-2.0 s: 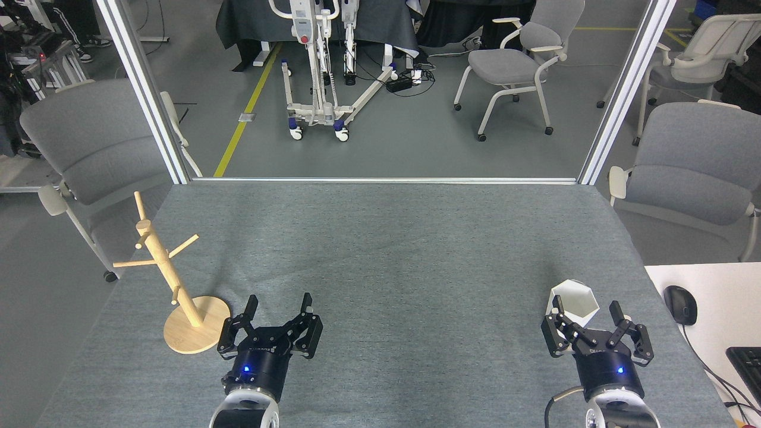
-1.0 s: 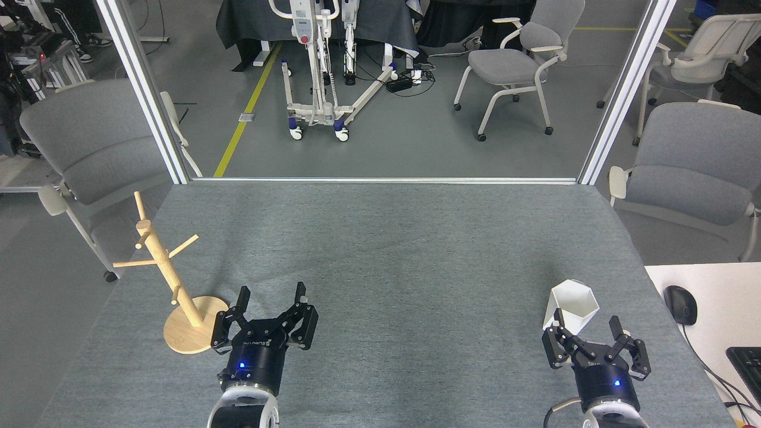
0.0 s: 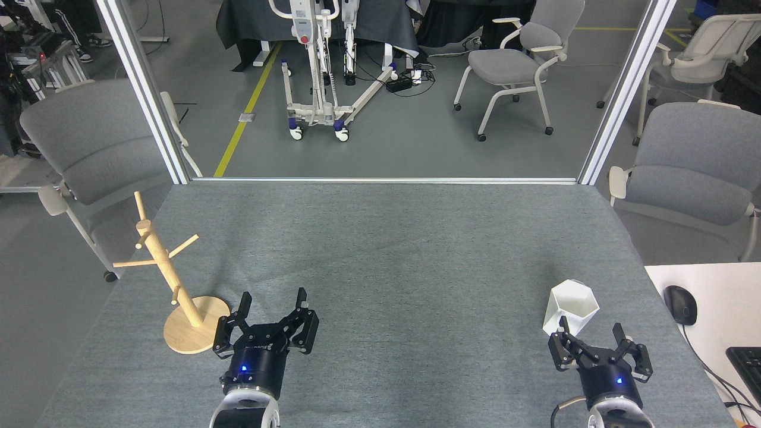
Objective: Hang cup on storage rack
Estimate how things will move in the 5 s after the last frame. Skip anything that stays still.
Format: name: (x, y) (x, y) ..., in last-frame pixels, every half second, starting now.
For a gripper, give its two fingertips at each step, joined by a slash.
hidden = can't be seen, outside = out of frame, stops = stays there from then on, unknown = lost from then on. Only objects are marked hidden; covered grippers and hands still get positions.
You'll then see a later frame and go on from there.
white hexagonal cup: (570, 308) (566, 306) (566, 306) (566, 306) (566, 305) (565, 304) (566, 304) (566, 304) (569, 302) (580, 266) (553, 242)
robot's left gripper: (242, 291)/(292, 285) (242, 291)/(292, 285) (242, 291)/(292, 285) (242, 291)/(292, 285) (243, 293)/(293, 287) (245, 292)/(295, 287) (244, 292)/(295, 286) (244, 291)/(295, 286) (244, 291)/(294, 285) (244, 292)/(294, 286) (287, 288)/(337, 299)
robot's right gripper: (613, 327)/(564, 322) (603, 309)/(555, 305) (594, 309)/(547, 306) (594, 315)/(547, 310) (585, 312)/(539, 306) (583, 306)/(537, 300) (588, 302)/(543, 294) (589, 302)/(544, 295) (571, 297)/(557, 295) (585, 257)/(568, 256) (556, 234)/(536, 230)

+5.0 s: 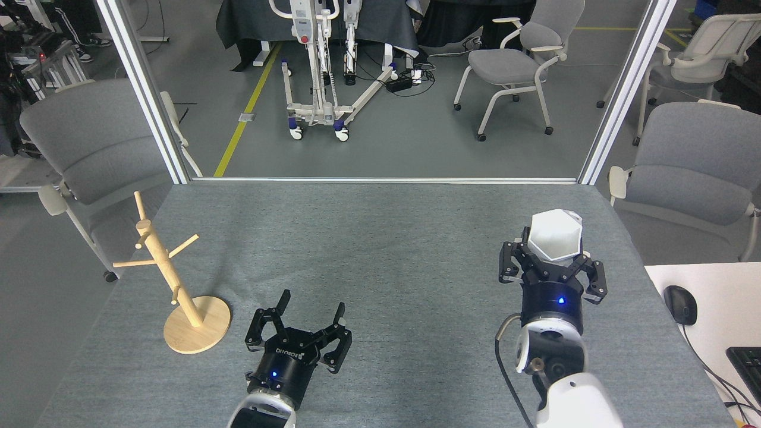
white hexagonal cup: (554, 241) (487, 256) (467, 263) (463, 264) (456, 266) (438, 269) (431, 274) (428, 278) (428, 289) (414, 302) (349, 330)
robot's left gripper: (286, 288)/(336, 299) (342, 282)/(385, 308) (372, 273)/(411, 304) (403, 263)/(440, 297) (415, 265)/(452, 300) (418, 261)/(455, 296) (433, 263)/(443, 272) (437, 274)/(437, 274) (435, 280)/(435, 280) (429, 298)/(429, 298) (354, 322)/(354, 322)
robot's right gripper: (557, 234)/(537, 230) (490, 251)/(470, 248) (473, 258)/(453, 254) (470, 258)/(450, 255) (463, 261)/(444, 258) (447, 264)/(428, 260) (435, 274)/(411, 269) (444, 286)/(390, 276) (446, 277)/(391, 267) (449, 246)/(387, 238) (590, 240)/(536, 240)

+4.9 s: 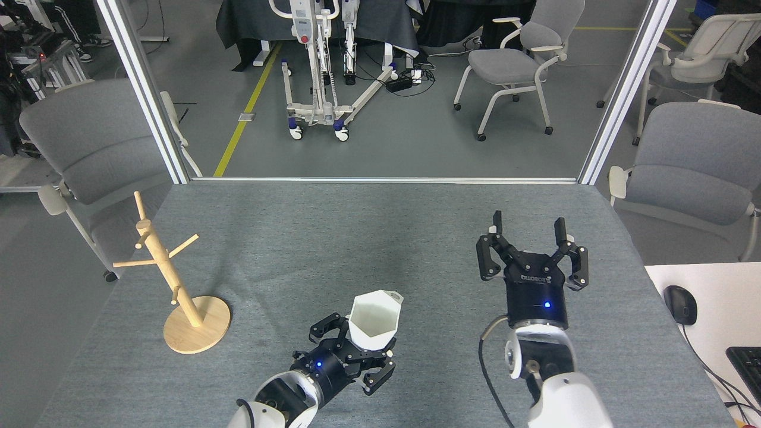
white hexagonal cup: (375, 322) (268, 355) (150, 354) (97, 314) (89, 294) (96, 283) (117, 287) (121, 288) (119, 288) (119, 292) (135, 294)
robot's left gripper: (379, 318)/(379, 318) (274, 350)/(274, 350) (152, 344)/(152, 344) (96, 304)/(96, 304) (77, 276)/(77, 276) (89, 281)/(89, 281) (114, 284)/(114, 284) (89, 290)/(144, 297) (81, 289)/(140, 294) (78, 296)/(137, 302) (98, 311)/(156, 316)
robot's right gripper: (561, 222)/(504, 218) (621, 308)/(567, 309) (626, 306)/(571, 306) (623, 305)/(569, 306) (623, 294)/(569, 295) (622, 293)/(569, 293) (621, 292)/(568, 293) (619, 293)/(566, 294) (609, 295)/(557, 295) stops

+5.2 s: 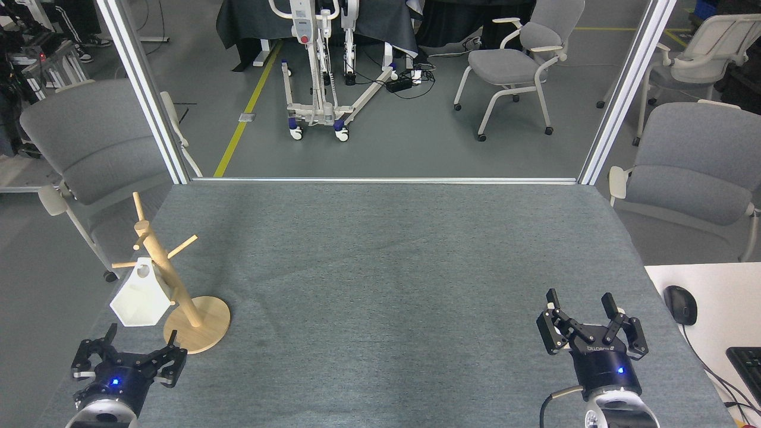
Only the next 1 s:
robot's left gripper: (109, 322)/(165, 327) (169, 326)/(220, 331) (270, 261)/(320, 264)

